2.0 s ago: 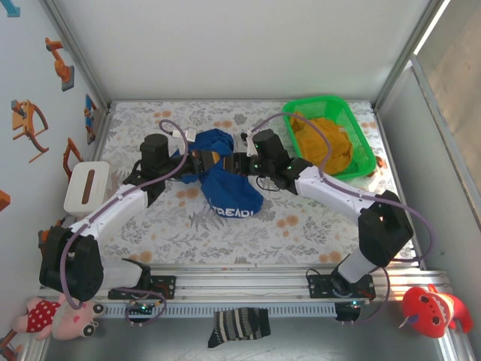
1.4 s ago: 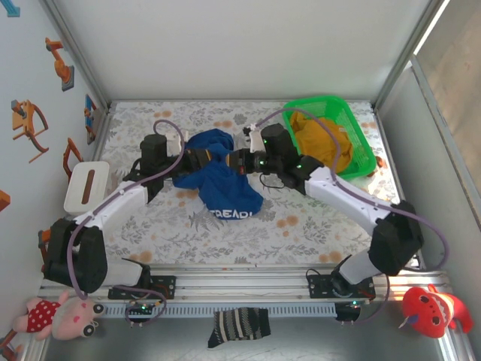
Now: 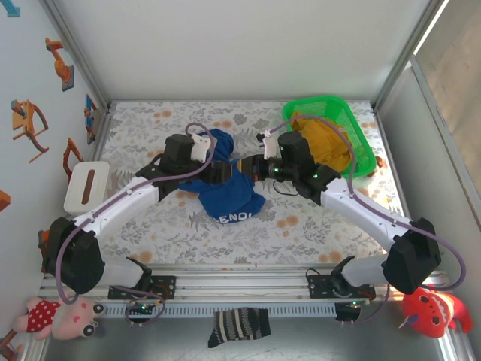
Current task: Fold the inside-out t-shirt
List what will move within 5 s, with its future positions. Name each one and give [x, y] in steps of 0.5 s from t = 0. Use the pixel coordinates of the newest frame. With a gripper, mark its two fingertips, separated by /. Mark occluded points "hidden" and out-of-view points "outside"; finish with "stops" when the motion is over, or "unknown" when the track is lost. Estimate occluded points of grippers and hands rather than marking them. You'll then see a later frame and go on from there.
robot's left gripper: [214, 164]/[230, 170] [235, 159]/[235, 159] [227, 158]/[227, 158] [224, 154]/[224, 154] [224, 154]/[224, 154] [208, 155]/[217, 154] [211, 162]/[222, 165] [222, 156]/[231, 159] [232, 156]/[233, 157] [232, 151]/[232, 151] [231, 152]/[231, 152]
robot's right gripper: [238, 164]/[238, 164] [242, 168]/[242, 168] [253, 169]/[254, 169] [249, 170]/[258, 169] [235, 162]/[235, 162] [236, 147]/[236, 147] [236, 149]/[236, 149] [236, 151]/[237, 151] [236, 151]/[236, 151] [244, 163]/[253, 163] [253, 170]/[265, 169]

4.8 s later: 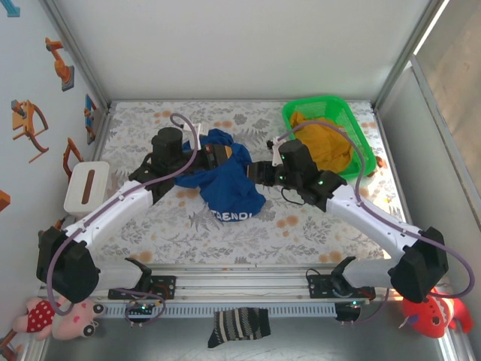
blue t-shirt: [221, 174] [221, 173] [221, 173] [219, 177] [221, 172] [226, 161] [231, 159] [220, 126] [223, 136] [225, 147] [227, 155]
robot's left gripper: [231, 152]/[231, 152] [229, 151]/[229, 151] [205, 143]/[208, 142] [207, 158]/[219, 155] [203, 164]/[221, 162] [173, 192]/[192, 183] [190, 175]/[211, 167] [183, 112]/[183, 112] [171, 105]/[171, 105] [165, 133]/[181, 122] [185, 186]/[205, 178]
robot's right gripper: [250, 169]/[261, 168] [254, 165]/[254, 165] [257, 149]/[258, 149] [251, 164]/[251, 164] [252, 166]/[252, 166] [253, 112]/[253, 112] [252, 116]/[252, 116] [280, 74]/[280, 74] [302, 65]/[302, 65] [257, 94]/[267, 97] [243, 178]/[256, 179]

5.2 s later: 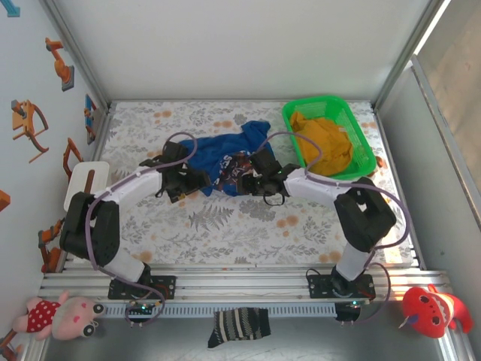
blue t-shirt: [228, 156] [230, 156] [206, 158] [211, 170] [216, 176] [215, 176] [210, 174] [213, 178] [213, 180] [215, 182] [219, 186]
robot's left gripper: [186, 194]/[206, 186] [205, 184]/[207, 183] [175, 134]/[175, 133] [154, 136]/[164, 126] [193, 162]/[216, 160] [219, 170]/[239, 175] [201, 151]/[201, 151] [199, 167]/[199, 167] [201, 166]/[201, 166] [199, 166]/[199, 166] [188, 162]/[201, 159]
robot's right gripper: [241, 188]/[254, 188] [242, 176]/[242, 176] [257, 140]/[257, 140] [249, 129]/[257, 130] [260, 173]/[274, 175] [258, 182]/[264, 183] [265, 172]/[266, 172] [264, 188]/[274, 188] [222, 181]/[240, 176] [230, 176]/[230, 176] [241, 168]/[241, 168]

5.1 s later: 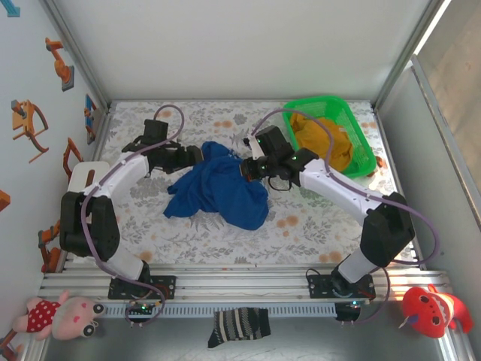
robot's left gripper: [184, 164]/[200, 159] [196, 171]/[216, 170] [210, 166]/[229, 170] [223, 164]/[223, 164] [218, 160]/[218, 160] [219, 160]/[219, 160] [217, 162]/[217, 162] [214, 161]/[214, 161] [202, 162]/[202, 162] [194, 176]/[210, 174] [206, 164]/[216, 168]
robot's right gripper: [242, 170]/[243, 170] [246, 178]/[246, 178] [246, 178]/[246, 177] [250, 176]/[250, 176] [247, 168]/[247, 168] [225, 171]/[225, 171] [227, 170]/[244, 170] [236, 167]/[253, 167] [236, 163]/[237, 163] [236, 157]/[237, 157] [233, 161]/[234, 161]

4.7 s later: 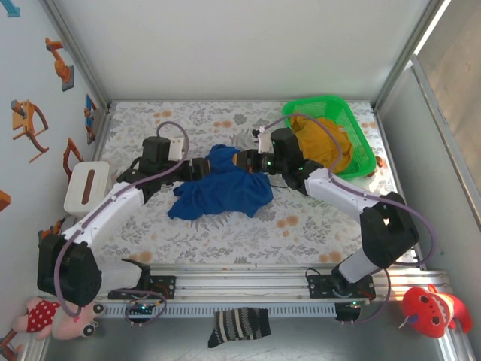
robot's left gripper: [190, 166]/[207, 167] [208, 163]/[221, 169] [224, 160]/[224, 160] [214, 144]/[214, 144] [215, 138]/[215, 138] [217, 138]/[217, 138] [217, 145]/[217, 145] [217, 144]/[217, 144] [204, 146]/[204, 146] [195, 159]/[205, 154] [220, 162]/[226, 161]
robot's right gripper: [234, 159]/[234, 159] [233, 162]/[234, 162] [235, 161]/[236, 161] [241, 168]/[251, 169] [251, 159]/[259, 159] [225, 157]/[234, 157] [227, 147]/[236, 148] [224, 153]/[231, 154] [230, 148]/[230, 148] [236, 140]/[236, 140] [236, 141]/[236, 141]

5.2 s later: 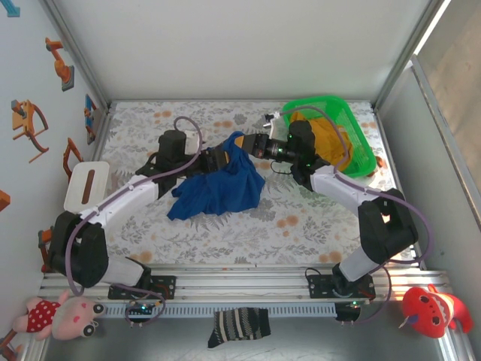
robot's left gripper: [222, 160]/[228, 159] [231, 157]/[235, 156] [235, 155]/[235, 155] [225, 137]/[225, 137] [217, 137]/[219, 136] [209, 162]/[214, 159] [209, 168]/[215, 165] [216, 178]/[225, 174] [220, 183]/[220, 183] [200, 170]/[210, 166] [218, 169]/[231, 170]
robot's right gripper: [236, 141]/[236, 141] [236, 142]/[236, 142] [238, 142]/[238, 142] [243, 145]/[247, 149] [247, 152]/[256, 154] [238, 162]/[248, 162] [236, 159]/[245, 160] [236, 159]/[239, 159] [238, 142]/[238, 142] [242, 137]/[242, 137] [241, 149]/[241, 149]

